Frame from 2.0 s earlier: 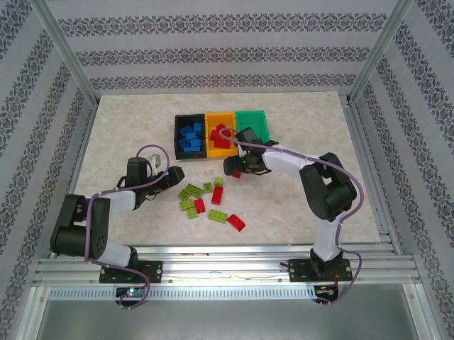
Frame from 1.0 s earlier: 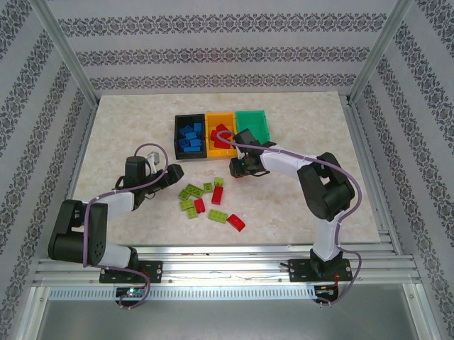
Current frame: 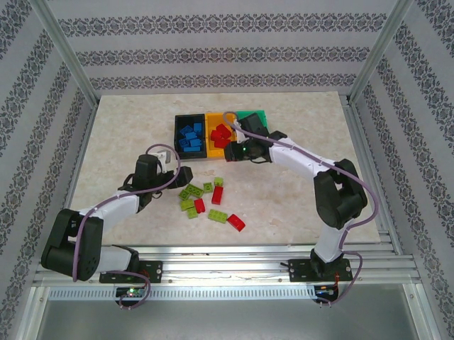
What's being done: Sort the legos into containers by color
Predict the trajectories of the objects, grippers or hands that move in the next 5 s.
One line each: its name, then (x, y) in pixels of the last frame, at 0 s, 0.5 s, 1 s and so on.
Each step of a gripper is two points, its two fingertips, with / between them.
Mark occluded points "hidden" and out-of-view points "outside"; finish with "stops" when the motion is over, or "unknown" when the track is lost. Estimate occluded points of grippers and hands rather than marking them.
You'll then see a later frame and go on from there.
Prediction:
long red brick: (217, 195) (217, 195) (217, 195) hidden hidden hidden hidden hidden hidden (220, 139) hidden
robot's left gripper: (173, 175)/(190, 172) (178, 174)/(197, 174) (184, 173)/(203, 176) (187, 174)/(206, 179) (199, 186)/(217, 191) (213, 195)/(228, 200) (213, 198)/(222, 201) (219, 185)/(227, 187) (216, 151)/(224, 152) (214, 132)/(225, 134) (206, 146)/(223, 149)
robot's right gripper: (228, 154)/(234, 153) (222, 134)/(229, 134) (223, 142)/(234, 142) (236, 160)/(247, 159) (238, 173)/(249, 172) (237, 170)/(248, 169) (241, 168)/(252, 169) (243, 167)/(253, 170) stops

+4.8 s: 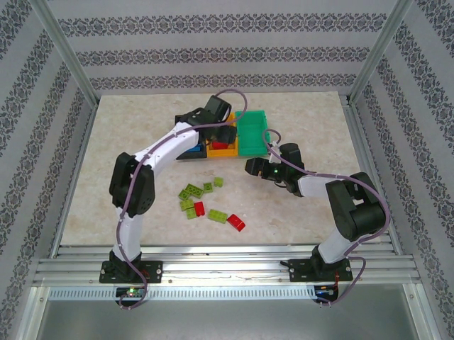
medium red brick: (199, 209) (199, 209) hidden hidden hidden (199, 209) hidden hidden hidden (232, 176) (249, 216)
robot's left gripper: (213, 132)/(230, 135) (204, 169)/(220, 172) (201, 191)/(217, 195) (192, 207)/(207, 210) (194, 204)/(209, 207) (191, 203)/(206, 207) (197, 207)/(207, 210) (204, 198)/(212, 200) (211, 156)/(219, 157) (213, 134)/(228, 136) (197, 157)/(212, 160)

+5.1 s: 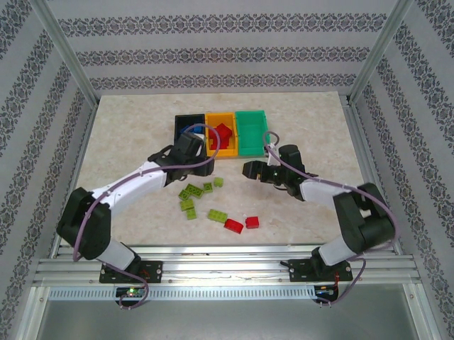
medium red brick: (252, 222) (252, 222) hidden hidden hidden hidden hidden (224, 131) stops
robot's left gripper: (194, 161)/(209, 164) (176, 169)/(191, 170) (176, 170)/(190, 172) stops
robot's right gripper: (242, 169)/(251, 171) (247, 217)/(263, 215) (243, 225)/(260, 222) (246, 222)/(256, 220) (244, 218)/(252, 217) (228, 151)/(237, 151) (219, 133)/(231, 133) (222, 188)/(234, 182) (229, 227)/(240, 216) (231, 233)/(240, 222) (233, 229)/(238, 223)

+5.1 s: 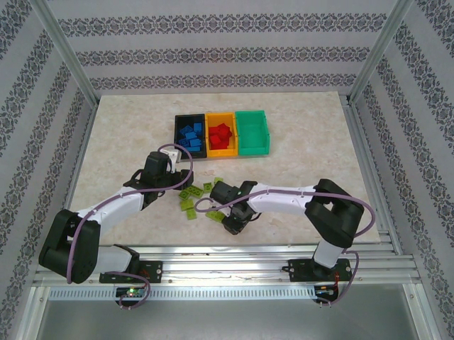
long red brick: hidden (229, 197) hidden hidden (221, 129) stops
small green brick: (219, 182) (219, 182) (219, 182) hidden hidden hidden hidden hidden hidden hidden (254, 144)
robot's right gripper: (233, 228)/(237, 223) (230, 204)/(235, 201) (218, 154)/(223, 154) (213, 126)/(223, 128) (214, 175)/(229, 170) (212, 183)/(226, 177) (216, 184)/(224, 180) (218, 180)/(223, 178) (244, 140)/(251, 140) (233, 151)/(244, 150) (205, 189)/(215, 181)

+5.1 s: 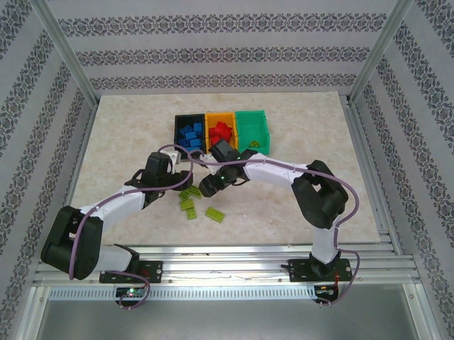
long green brick: (194, 191) (194, 190) (194, 188) (194, 188) (194, 188) (196, 187) (200, 182) (205, 177) (220, 165) (251, 140) (245, 129)
robot's left gripper: (175, 174)/(189, 176) (174, 174)/(189, 175) (174, 174)/(189, 176) (174, 174)/(189, 176) (174, 174)/(189, 176) (167, 174)/(182, 174) (163, 178)/(175, 173) (166, 176)/(177, 172) stops
robot's right gripper: (204, 191)/(215, 183) (202, 191)/(215, 185) (212, 187)/(219, 184) (239, 151)/(247, 150) (241, 144)/(254, 143) (199, 189)/(210, 181) (191, 194)/(203, 184) (198, 192)/(204, 187) (227, 159)/(234, 158) (243, 131)/(255, 133) (249, 163)/(261, 164)

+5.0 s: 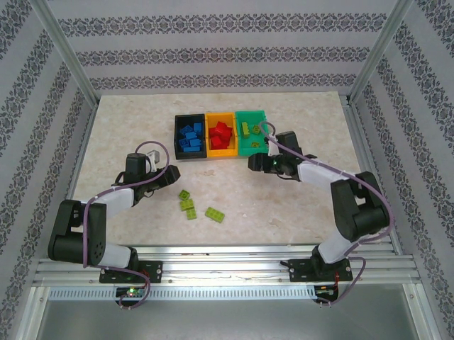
small green brick: (184, 195) hidden hidden hidden hidden (249, 138) stops
robot's left gripper: (167, 176)/(178, 172) (175, 193)/(187, 191) (177, 196)/(189, 196) (186, 186)/(193, 186) (225, 146)/(232, 147) (239, 124)/(252, 126) (223, 171)/(237, 175) (208, 200)/(223, 207) (205, 203)/(223, 212) (207, 207)/(225, 217) (210, 211)/(223, 218)
robot's right gripper: (249, 163)/(261, 164) (255, 174)/(267, 174) (254, 170)/(265, 170) (253, 169)/(264, 169) (268, 166)/(278, 169) (266, 164)/(276, 167) (265, 164)/(274, 168) stops

